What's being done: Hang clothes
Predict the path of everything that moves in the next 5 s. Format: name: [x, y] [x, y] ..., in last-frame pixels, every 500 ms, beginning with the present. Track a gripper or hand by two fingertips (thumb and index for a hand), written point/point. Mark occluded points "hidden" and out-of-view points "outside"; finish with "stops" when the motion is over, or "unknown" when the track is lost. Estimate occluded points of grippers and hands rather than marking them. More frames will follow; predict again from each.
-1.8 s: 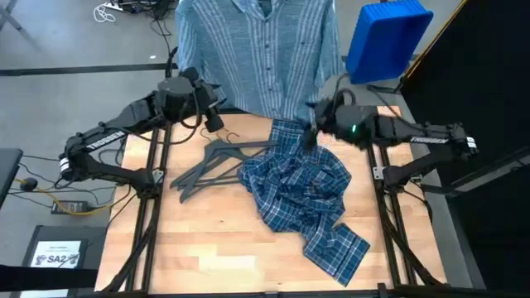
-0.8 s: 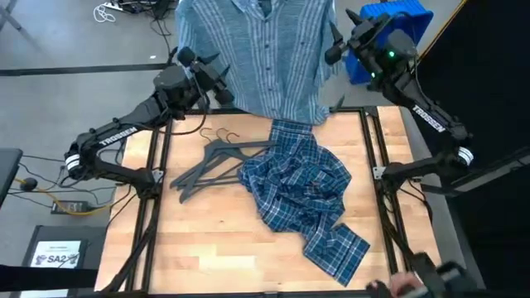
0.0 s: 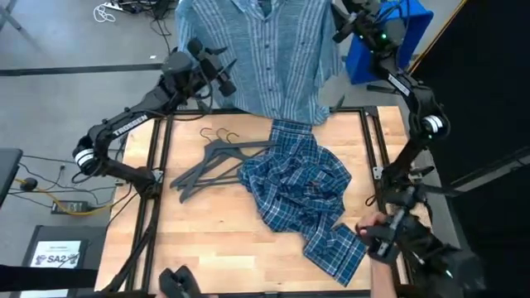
light blue striped shirt: [261, 51] [260, 52] [260, 52] [259, 53] [258, 56] [258, 61] [259, 75] [261, 88] stops
gray hanger: hidden hidden hidden hidden hidden [243, 11] [239, 36] [236, 59] stops
left gripper: [227, 48]/[237, 59] [231, 50]/[240, 60] [234, 51]/[244, 62] [236, 52]/[244, 63] [239, 53]/[247, 64] [228, 60]/[239, 74] [201, 67]/[216, 83] [195, 58]/[207, 72] [193, 51]/[205, 66] [192, 62]/[202, 71] [198, 78]/[203, 81]
right gripper: [341, 0]/[330, 4] [330, 0]/[319, 7] [318, 1]/[307, 10] [306, 5]/[302, 9] [298, 9]/[296, 11] [292, 15]/[291, 17] [286, 34]/[285, 36] [278, 54]/[277, 57] stops
hand on the right: [359, 231]/[377, 214] [347, 241]/[360, 221] [335, 251]/[343, 228] [328, 253]/[332, 230] [323, 268]/[325, 246] [318, 278]/[325, 259] [316, 276]/[333, 260] outside outside outside outside

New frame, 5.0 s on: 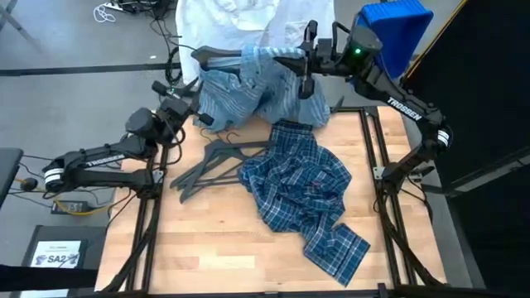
light blue striped shirt: [263, 88] [263, 92] [263, 97] [261, 97] [258, 92] [254, 85] [259, 84] [292, 114] [285, 154] [284, 165] [284, 170]
gray hanger: [235, 60] [234, 68] [233, 77] [232, 76] [225, 70] [219, 62] [219, 55] [246, 67] [267, 117] [268, 136] [266, 147]
left gripper: [198, 78]/[203, 81] [186, 65]/[205, 79] [195, 65]/[214, 77] [200, 71]/[205, 74] [188, 72]/[192, 74] [189, 74]/[193, 78] [192, 76]/[195, 81] [211, 86]/[212, 91] [249, 121]/[250, 126] [259, 140]/[260, 144] [256, 149]/[257, 153]
right gripper: [274, 56]/[273, 59] [272, 62]/[271, 65] [269, 70]/[268, 73] [270, 70]/[269, 72] [291, 55]/[277, 70] [314, 57]/[309, 72] [336, 62]/[338, 77] [350, 76]/[352, 94] [342, 83]/[343, 102] [339, 106]/[336, 125] [336, 120]/[335, 134]

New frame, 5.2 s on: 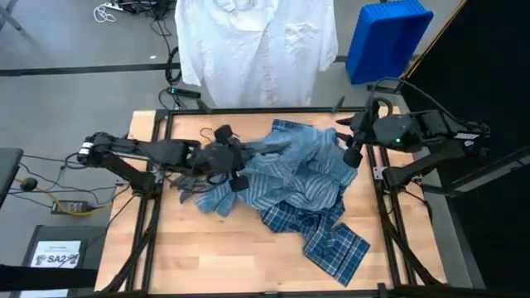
light blue striped shirt: [283, 171] [278, 175] [277, 172] [277, 174] [276, 174] [274, 175] [274, 175] [273, 174] stops
gray hanger: [265, 150] [263, 152] [265, 154] [264, 151] [259, 153] [254, 154] [255, 161] [259, 165] [261, 165] [259, 165] [263, 151]
left gripper: [255, 150]/[256, 154] [258, 152]/[258, 156] [262, 156]/[263, 160] [261, 153]/[262, 157] [255, 155]/[255, 159] [248, 157]/[249, 161] [249, 163]/[250, 167] [254, 167]/[255, 171] [257, 165]/[258, 169] [257, 163]/[258, 168] [246, 144]/[253, 154]
right gripper: [335, 121]/[335, 134] [320, 132]/[320, 147] [293, 149]/[293, 155] [321, 144]/[321, 148] [321, 145]/[321, 149] [320, 146]/[320, 150] [318, 143]/[318, 152] [307, 149]/[310, 162] [300, 157]/[304, 169] [301, 160]/[302, 167] [301, 151]/[301, 156]

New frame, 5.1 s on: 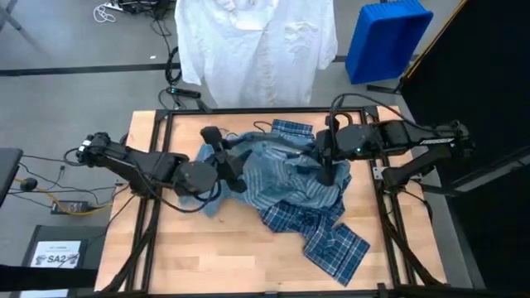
gray hanger: [263, 148] [267, 146] [266, 148] [264, 149] [263, 149] [258, 147] [247, 145] [240, 145] stops
left gripper: [243, 139]/[252, 151] [274, 153]/[278, 163] [273, 135]/[280, 146] [274, 128]/[278, 138] [272, 130]/[275, 136] [265, 130]/[269, 135] [253, 130]/[256, 136] [245, 131]/[249, 136] stops
right gripper: [301, 149]/[301, 154] [301, 148]/[301, 153] [300, 148]/[300, 153] [298, 149]/[298, 155] [304, 150]/[304, 159] [315, 154]/[314, 164] [320, 156]/[320, 165] [322, 154]/[320, 163] [326, 145]/[323, 156] [322, 149]/[316, 161] [318, 148]/[311, 156]

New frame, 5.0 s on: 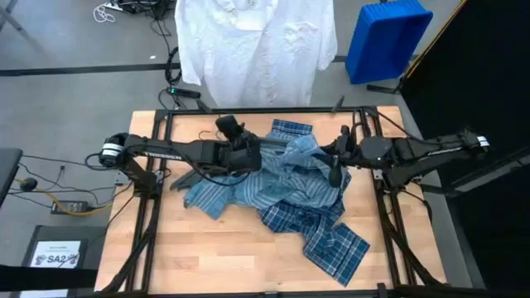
gray hanger: [241, 144] [241, 145] [241, 147] [244, 150] [247, 154] [249, 156] [250, 157] [250, 157] [250, 155] [249, 151] [241, 140]
left gripper: [247, 132]/[251, 137] [247, 132]/[251, 137] [247, 133]/[251, 138] [250, 136]/[254, 141] [253, 139]/[257, 144] [254, 141]/[259, 146] [255, 142]/[260, 147] [256, 142]/[260, 147] [255, 140]/[259, 145] [251, 135]/[255, 140] [237, 123]/[241, 128]
right gripper: [318, 147]/[311, 156] [320, 155]/[317, 160] [326, 159]/[323, 164] [316, 153]/[315, 162] [306, 147]/[307, 161] [297, 153]/[300, 163] [296, 160]/[301, 166] [305, 167]/[309, 172] [310, 172]/[314, 175] [319, 175]/[322, 181] [325, 164]/[325, 174]

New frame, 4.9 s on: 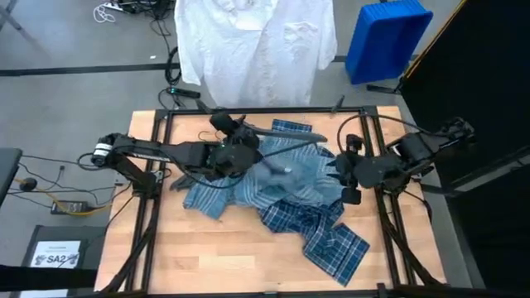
gray hanger: [247, 144] [224, 130] [210, 139] [204, 154] [197, 155] stops
left gripper: [245, 126]/[249, 131] [214, 114]/[218, 119] [199, 126]/[203, 129] [194, 143]/[201, 145] [190, 139]/[209, 139] [197, 31]/[212, 46] [184, 9]/[200, 13] [181, 0]/[198, 0] [190, 0]/[203, 0] [196, 0]/[203, 0] [196, 0]/[200, 0]
right gripper: [325, 165]/[326, 175] [323, 164]/[323, 173] [319, 164]/[318, 173] [317, 165]/[316, 175] [313, 159]/[312, 170] [304, 149]/[304, 160] [301, 138]/[301, 149] [300, 132]/[300, 143] [301, 132]/[301, 142] [301, 129]/[300, 139] [300, 126]/[299, 136]
hand on the left: outside outside outside outside outside outside [163, 242]/[126, 232] [169, 234]/[141, 216] [179, 222]/[161, 201] [179, 217]/[168, 197] [170, 227]/[166, 205]

